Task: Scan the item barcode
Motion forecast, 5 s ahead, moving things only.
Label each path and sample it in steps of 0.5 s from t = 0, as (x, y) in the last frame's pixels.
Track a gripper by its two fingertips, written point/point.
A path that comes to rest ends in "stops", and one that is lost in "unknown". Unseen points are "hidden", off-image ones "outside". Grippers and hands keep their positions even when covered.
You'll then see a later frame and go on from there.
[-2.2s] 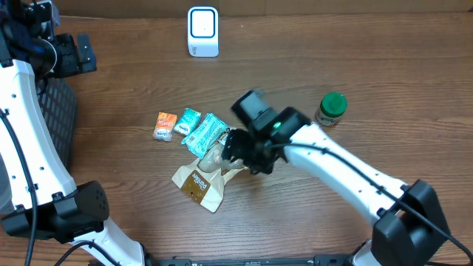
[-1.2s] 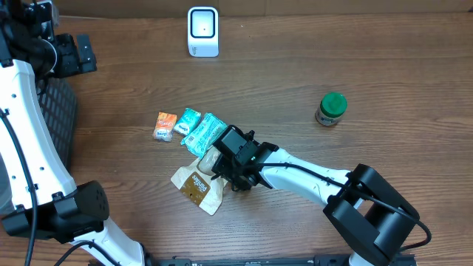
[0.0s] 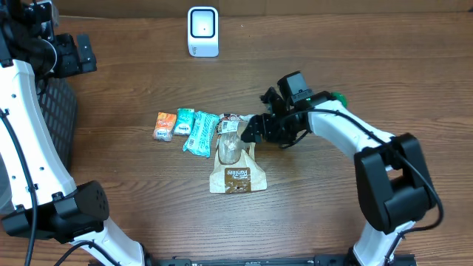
beige and brown snack pouch: (236, 153) (229, 152) (236, 153) (243, 148) (251, 117) (259, 87) (245, 26) (242, 11) (242, 17) (256, 42) (269, 67)
robot's right gripper: (242, 139)/(262, 139) (237, 146)/(247, 149) (239, 150)/(239, 150) (246, 136)/(246, 136) (250, 126)/(250, 126) (264, 80)/(264, 80) (237, 18)/(237, 18) (233, 9)/(233, 9) (229, 16)/(229, 16) (225, 20)/(225, 20) (249, 22)/(249, 22)

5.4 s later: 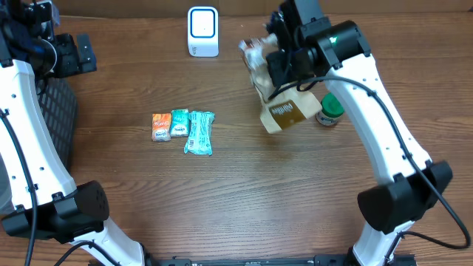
beige and brown snack pouch: (279, 85) (306, 110) (325, 120) (333, 119) (338, 121) (341, 122) (336, 122) (331, 122) stops
jar with green lid: (331, 109) (332, 109) (337, 109) (344, 108) (351, 109) (356, 109) stops
robot's right gripper: (276, 74)/(276, 74) (300, 107)/(300, 107) (323, 104)/(323, 104) (334, 102)/(334, 102) (341, 103)/(341, 103) (334, 104)/(344, 103) (328, 100)/(349, 99) (276, 78)/(304, 83) (227, 106)/(244, 107) (204, 125)/(219, 125) (213, 115)/(230, 114)

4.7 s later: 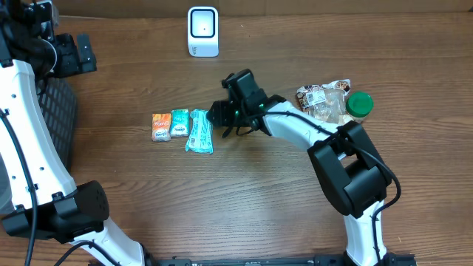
long teal wipes packet: (200, 132) (201, 130) (197, 131) (218, 127) (233, 128) (234, 130) (234, 130) (235, 123) (236, 119) stops
robot's right gripper: (210, 116)/(224, 116) (211, 119)/(225, 118) (197, 128)/(208, 129) (222, 124)/(222, 124) (226, 134)/(253, 140) (244, 99)/(260, 91) (222, 104)/(222, 104) (246, 107)/(246, 107) (240, 93)/(273, 85) (249, 101)/(267, 100) (243, 136)/(245, 136)

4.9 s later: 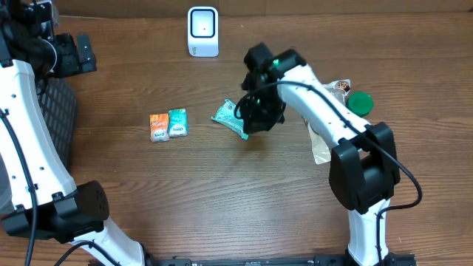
long teal wipes packet: (236, 119) (235, 118) (235, 117) (235, 117) (235, 117) (235, 117) (235, 117) (234, 118) (232, 120) (241, 114) (252, 107)
robot's right gripper: (245, 132)/(248, 132) (241, 143)/(243, 143) (259, 137)/(260, 137) (262, 112)/(281, 114) (256, 109)/(279, 113) (251, 108)/(273, 112) (247, 111)/(263, 114) (239, 114)/(249, 118) (242, 119)/(242, 119) (255, 109)/(255, 109) (266, 104)/(266, 104)

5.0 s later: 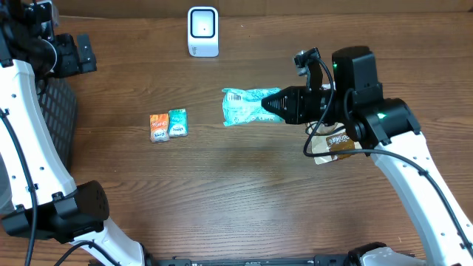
long teal wipes packet: (252, 106) (252, 114) (242, 96) (214, 15) (216, 7) (212, 11) (205, 15) (206, 13) hidden hidden (285, 112)
robot's right gripper: (266, 104)/(266, 104) (263, 114)/(263, 114) (256, 93)/(256, 93) (227, 7)/(227, 7) (217, 5)/(217, 5) (208, 12)/(208, 12) (204, 15)/(204, 15) (205, 11)/(205, 11) (228, 4)/(228, 4) (306, 65)/(306, 65) (296, 105)/(296, 105)

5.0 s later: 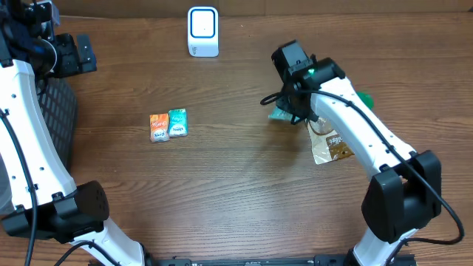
long teal wipes packet: (285, 112) (296, 128) (296, 132) stops
small teal tissue pack: (177, 123) (177, 123) (177, 123) (177, 123) (177, 123) (177, 123) (178, 125) (187, 133) (221, 134) stops
robot's right gripper: (297, 107)/(297, 107) (300, 119)/(322, 127) (270, 88)/(296, 93) (251, 88)/(276, 92) (197, 83)/(221, 85) (180, 109)/(195, 110) (179, 123)/(190, 123) (192, 133)/(193, 133) (224, 131)/(224, 131) (222, 132)/(233, 126) (228, 128)/(237, 126)

